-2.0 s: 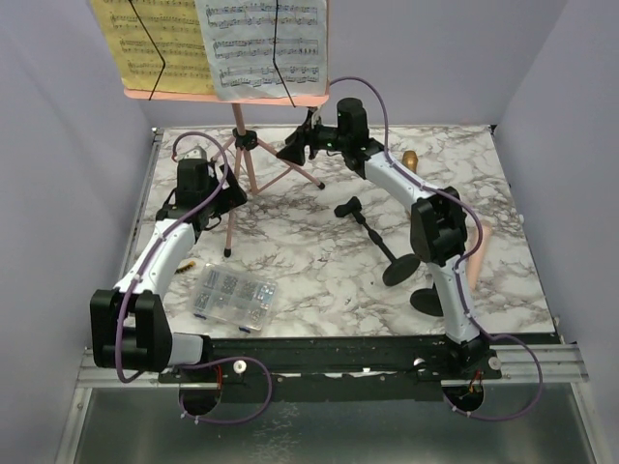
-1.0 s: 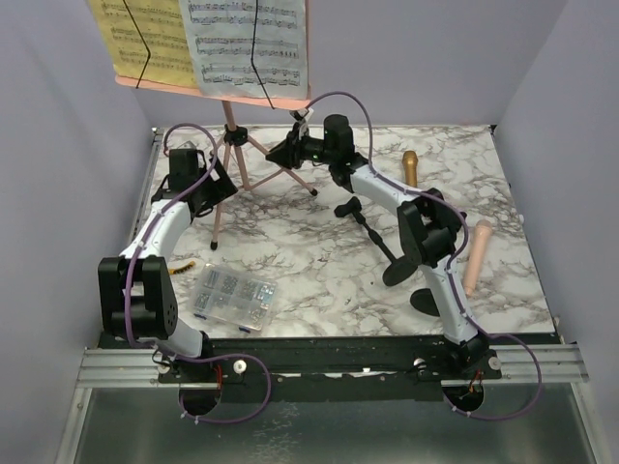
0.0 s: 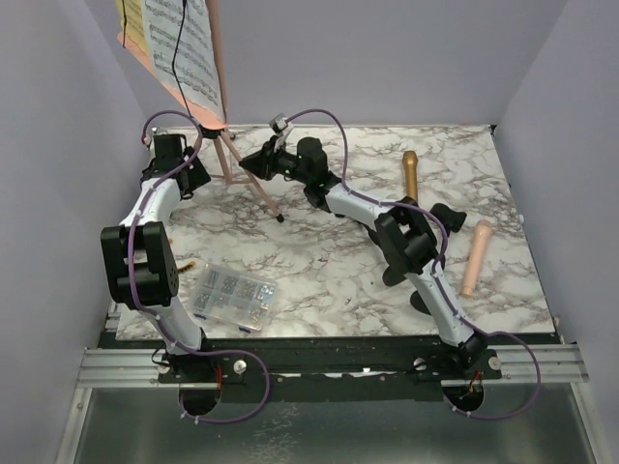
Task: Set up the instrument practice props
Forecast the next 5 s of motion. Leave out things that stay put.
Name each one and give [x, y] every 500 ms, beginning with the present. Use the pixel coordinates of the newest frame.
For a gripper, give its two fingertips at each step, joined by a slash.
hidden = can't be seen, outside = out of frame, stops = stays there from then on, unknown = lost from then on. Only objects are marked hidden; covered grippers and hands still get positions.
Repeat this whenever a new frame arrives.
black mic stand with spring clip: [378, 242] [378, 242] [378, 242] [378, 242] [378, 242] [378, 242] [371, 234] [361, 224] [352, 215] stops
robot's left gripper: [175, 194]/[201, 180] [167, 199]/[193, 181] [166, 210]/[188, 184] [208, 230]/[229, 207] [297, 244]/[322, 237] [322, 186]/[350, 192] [316, 206]/[344, 216] [316, 209]/[343, 217] [305, 204]/[335, 212] [295, 190]/[326, 199] [293, 187]/[324, 195]
robot's right gripper: [238, 166]/[240, 164] [233, 166]/[235, 164] [233, 178]/[240, 174] [296, 184]/[312, 180] [349, 209]/[374, 203] [379, 221]/[408, 235] [389, 251]/[411, 271] [391, 266]/[400, 275] [370, 244]/[373, 248] [353, 240]/[354, 243] [354, 229]/[368, 244]

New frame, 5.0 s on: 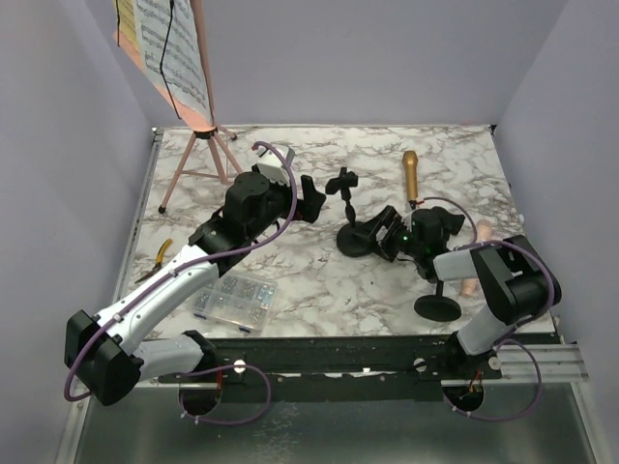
black mic stand with spring clip: [350, 215] [358, 218] stops
gold microphone: [411, 184] [411, 184] [411, 184] [411, 184] [411, 184] [410, 184] [405, 187] [401, 187] [396, 187] [382, 198] [360, 217]
robot's left gripper: [293, 187]/[324, 195] [283, 182]/[316, 190] [280, 195]/[313, 196] [273, 185]/[303, 177] [287, 194]/[312, 189] [293, 197]/[317, 193] [294, 200]/[318, 196] [302, 203]/[325, 199] [302, 201]/[327, 199] [311, 194]/[322, 192] [349, 206]/[354, 214]
robot's right gripper: [353, 229]/[367, 244] [371, 223]/[396, 230] [377, 239]/[403, 244] [407, 215]/[439, 226] [403, 180]/[431, 189] [402, 194]/[417, 197] [399, 200]/[408, 202] [399, 182]/[407, 185] [399, 187]/[404, 182] [383, 224]/[381, 217] [356, 251]/[352, 243]

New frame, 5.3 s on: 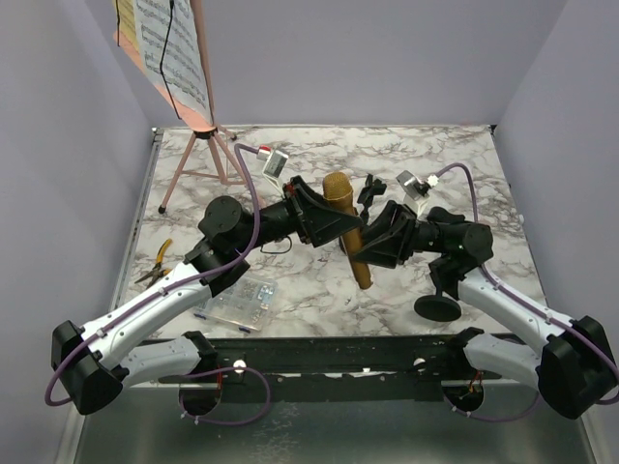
black mic stand with spring clip: [362, 219] [362, 219] [362, 219] [362, 219] [361, 220] [352, 221] [339, 225] stops
gold microphone: [347, 229] [326, 229] [296, 229] [287, 238] [283, 244] [288, 247] [295, 247] [296, 246] [295, 246] [291, 246] [287, 240]
robot's left gripper: [357, 210]/[362, 219] [344, 205]/[350, 210] [296, 207]/[306, 211] [295, 216]/[304, 221] [292, 221]/[301, 226] [295, 223]/[303, 227] [304, 223]/[313, 227] [302, 223]/[312, 226] [303, 222]/[312, 226] [296, 223]/[305, 226] [294, 221]/[304, 225]
robot's right gripper: [351, 253]/[346, 245] [342, 253]/[338, 241] [368, 202]/[392, 192] [399, 196]/[406, 181] [386, 188]/[387, 173] [367, 195]/[367, 193] [360, 204]/[360, 204] [359, 208]/[378, 204] [326, 206]/[356, 203] [319, 210]/[353, 207] [338, 205]/[345, 203]

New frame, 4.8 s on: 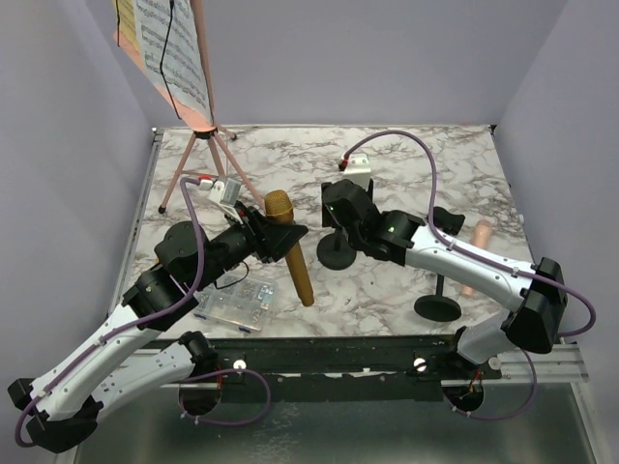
black mic stand with spring clip: [338, 228] [341, 225] [323, 244] [318, 253] [318, 255] [318, 258] [318, 259] [318, 260] [319, 261] [327, 240] [334, 190]
gold microphone: [290, 246] [281, 230] [288, 205] [292, 196] [306, 206] [309, 209] [309, 213] [306, 216] [306, 218] [311, 192] [319, 134]
robot's left gripper: [297, 223]/[306, 227] [284, 209]/[297, 212] [289, 183]/[303, 188] [297, 177]/[310, 186] [318, 189]/[330, 200] [323, 191]/[334, 202] [318, 196]/[329, 207] [316, 198]/[327, 210] [316, 203]/[326, 214] [274, 184]/[308, 212] [258, 191]/[294, 212]
robot's right gripper: [328, 204]/[351, 202] [343, 209]/[353, 202] [322, 233]/[326, 221] [317, 245]/[318, 231] [316, 243]/[317, 230] [319, 250]/[327, 218] [319, 246]/[331, 244] [317, 239]/[323, 245] [318, 243]/[322, 248] [329, 222]/[331, 228] [329, 141]/[329, 146]

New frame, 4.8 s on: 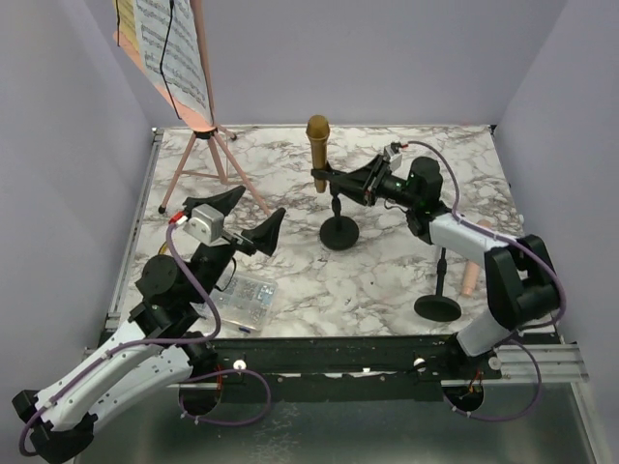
black mic stand with spring clip: [337, 210] [329, 159] [326, 137] stops
gold microphone: [318, 153] [320, 104] [321, 82] [320, 78] stops
black mic stand with cradle holder: [440, 267] [440, 267] [440, 267] [440, 267] [438, 267] [416, 258] [380, 232] [362, 213] [369, 226] stops
robot's left gripper: [247, 187]/[285, 208] [259, 193]/[295, 214] [257, 193]/[293, 214] [257, 193]/[293, 214] [263, 194]/[298, 215] [267, 197]/[302, 218] [264, 197]/[300, 216] [262, 197]/[298, 214] stops
robot's right gripper: [334, 180]/[334, 185] [324, 116]/[324, 120] [327, 111]/[327, 117] [348, 148]/[360, 163] [438, 223]/[460, 238] [422, 250]/[423, 251] [360, 217]/[361, 217] [355, 200]/[356, 200] [357, 221]/[366, 214] [365, 232]/[389, 215] [423, 225]/[449, 237]

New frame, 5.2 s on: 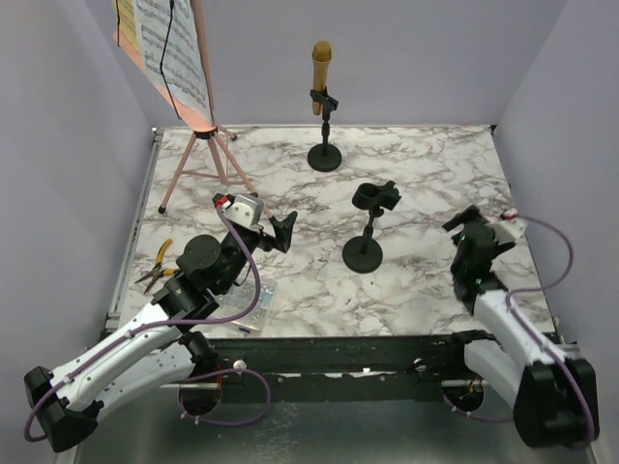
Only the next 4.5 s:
pink microphone: hidden [470, 256] [459, 253] [447, 197] [432, 166] [392, 155] [381, 158] [388, 160] [400, 163] [405, 158]
robot's right gripper: [460, 215]/[483, 237] [466, 235]/[488, 258] [463, 241]/[472, 248] [437, 181]/[446, 176] [417, 167]/[423, 152] [382, 154]/[386, 139] [369, 158]/[374, 144] [377, 159]/[382, 147] [369, 179]/[385, 149] [378, 173]/[401, 144]

